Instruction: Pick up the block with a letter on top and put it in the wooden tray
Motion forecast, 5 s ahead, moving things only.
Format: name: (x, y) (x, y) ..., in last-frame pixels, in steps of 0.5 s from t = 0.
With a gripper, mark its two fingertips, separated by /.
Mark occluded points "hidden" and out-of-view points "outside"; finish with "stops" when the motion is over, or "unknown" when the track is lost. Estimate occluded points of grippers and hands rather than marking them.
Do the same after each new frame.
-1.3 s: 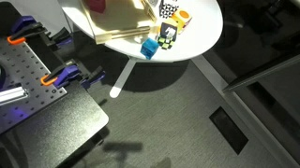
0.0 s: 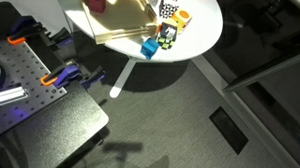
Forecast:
patterned soft block with green checkered side: (167, 36) (167, 36) (167, 36) (167, 36) (167, 36) (167, 36) (167, 36) (167, 36) (167, 36) (166, 37) (165, 26)
black robot gripper: outside outside outside (153, 5)/(180, 14) (156, 12)/(181, 20) (155, 13)/(180, 21) (155, 20)/(180, 27) (156, 27)/(179, 33) (157, 32)/(177, 37) (159, 35)/(174, 39) (158, 24)/(173, 28)

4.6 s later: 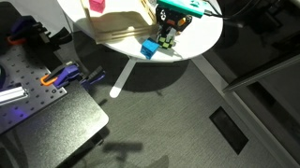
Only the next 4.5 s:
patterned soft block with green checkered side: (166, 37) (165, 23) (160, 10) (147, 5) (136, 2) (110, 17) (110, 21) stops
black robot gripper: (159, 35)/(174, 39) (157, 21)/(173, 25) (154, 7)/(170, 11) outside outside outside outside outside outside outside

